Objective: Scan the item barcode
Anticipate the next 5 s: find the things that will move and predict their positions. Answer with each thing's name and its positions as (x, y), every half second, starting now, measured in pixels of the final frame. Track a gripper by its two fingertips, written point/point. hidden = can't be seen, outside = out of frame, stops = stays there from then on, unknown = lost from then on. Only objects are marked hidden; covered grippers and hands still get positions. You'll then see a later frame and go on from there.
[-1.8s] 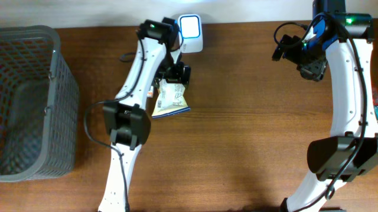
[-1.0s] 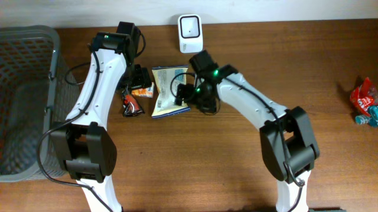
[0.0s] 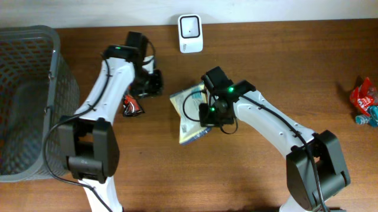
pale yellow snack bag: (193, 113) (198, 120) (202, 125) (202, 124) (203, 123) (203, 123) (219, 124) (222, 124) (221, 121) (224, 122) (182, 100)
robot's left gripper: (155, 95)/(159, 94) (189, 99)/(189, 99) (187, 114)/(187, 114) (183, 122)/(183, 122) (165, 123)/(165, 123) (178, 108)/(178, 108) (179, 111)/(179, 111) (205, 117)/(205, 117) (157, 96)/(157, 96) (192, 124)/(209, 121) (153, 100)/(153, 100)
robot's right gripper: (205, 122)/(205, 122) (230, 121)/(230, 121) (220, 127)/(220, 127) (217, 114)/(217, 114) (236, 124)/(236, 124) (207, 120)/(207, 120) (228, 115)/(229, 115) (239, 123)/(239, 123) (240, 106)/(245, 107) (265, 79)/(289, 91) (265, 79)/(289, 91)

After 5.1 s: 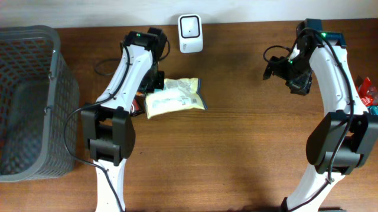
pale yellow snack bag: (175, 97) (146, 84) (155, 82) (164, 79) (173, 78) (179, 88) (185, 97) (190, 101) (194, 104) (195, 88) (193, 57)
small orange tissue pack: (142, 89) hidden hidden hidden (120, 88) stops
robot's left gripper: (148, 96)/(148, 96) (116, 76)/(116, 76) (139, 67)/(139, 67) (126, 50)/(126, 50) (162, 72)/(162, 72) (133, 59)/(133, 59) (200, 98)/(200, 98) (185, 78)/(215, 84) (133, 65)/(163, 61) (117, 66)/(146, 58) (105, 67)/(133, 57)
robot's right gripper: (265, 79)/(289, 91) (265, 79)/(289, 91) (265, 79)/(289, 91) (265, 79)/(289, 91) (265, 79)/(289, 91) (265, 79)/(289, 91) (265, 79)/(289, 91) (265, 79)/(289, 91) (253, 75)/(276, 87) (191, 104)/(210, 92) (196, 96)/(196, 96)

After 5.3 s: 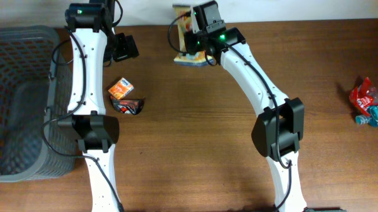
pale yellow snack bag: (193, 37) (208, 31) (339, 67) (373, 89) (374, 92) stops
red and black packet: (127, 105) (127, 105) (127, 105) (127, 105) (127, 105) (127, 105) (127, 105) (129, 105) (130, 106) (131, 107) (163, 107)
robot's left gripper: (105, 67)/(133, 57) (105, 67)/(133, 57) (105, 67)/(133, 57) (105, 67)/(133, 57) (105, 67)/(133, 57) (117, 62)/(146, 53) (101, 93)/(132, 82) (125, 110)/(147, 95) (123, 109)/(135, 96) (125, 104)/(128, 101) (173, 99)/(175, 98)
robot's right gripper: (192, 41)/(192, 41) (197, 38)/(197, 38) (370, 53)/(370, 53) outside (268, 58)/(293, 67) (202, 76)/(227, 74) (198, 76)/(222, 76) (238, 61)/(261, 69) stops

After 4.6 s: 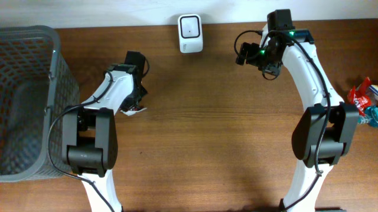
red and black packet: (132, 107) (170, 107) (188, 107) (188, 107) (188, 107) (187, 102) (194, 39) (194, 29) hidden hidden hidden
robot's left gripper: (128, 104)/(129, 103) (183, 98)/(189, 98) (123, 79)/(151, 73) (107, 91)/(134, 83) (107, 91)/(134, 83) (107, 91)/(134, 83) (107, 91)/(134, 83) (107, 91)/(134, 83) (107, 91)/(134, 83) (107, 91)/(134, 83) (111, 92)/(138, 83)
robot's right gripper: (238, 61)/(261, 69) (238, 61)/(261, 69) (236, 60)/(259, 68) (187, 95)/(205, 99) (187, 100)/(195, 101) (191, 102)/(192, 102) (206, 33)/(206, 33) (198, 31)/(198, 32) (300, 38)/(300, 38) (353, 74)/(361, 83) (271, 66)/(290, 83)

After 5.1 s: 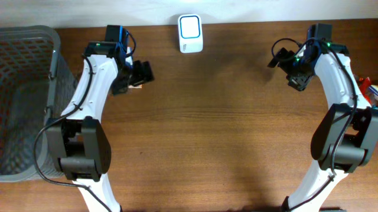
small orange tissue pack: (135, 78) (135, 78) (151, 81) (204, 104) (212, 101) (212, 101) (212, 101) hidden hidden (212, 110) (213, 111)
robot's left gripper: (126, 90)/(151, 80) (130, 77)/(151, 73) (154, 82)/(154, 82) (192, 95)/(214, 90) (198, 108)/(206, 108) (160, 93)/(174, 91) (142, 91)/(168, 89) stops
robot's right gripper: (269, 66)/(288, 82) (269, 66)/(288, 82) (269, 66)/(288, 82) (269, 66)/(288, 83) (269, 66)/(288, 83) (269, 66)/(288, 83) (213, 95)/(238, 89) (205, 108)/(217, 102) (204, 101)/(204, 101) (224, 107)/(235, 111) (213, 110)/(226, 110)

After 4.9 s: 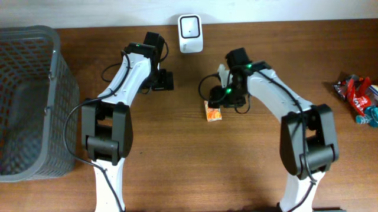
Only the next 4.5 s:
small orange tissue pack: (213, 111) (213, 111) (203, 99) (196, 87) hidden hidden hidden hidden hidden hidden
robot's right gripper: (211, 106)/(224, 106) (215, 111)/(216, 111) (212, 85)/(212, 85) (199, 88)/(199, 88) (224, 53)/(224, 53) (200, 32)/(200, 31) (199, 29)/(199, 29) (206, 27)/(206, 27) (207, 25)/(207, 25) (332, 45)/(332, 45)

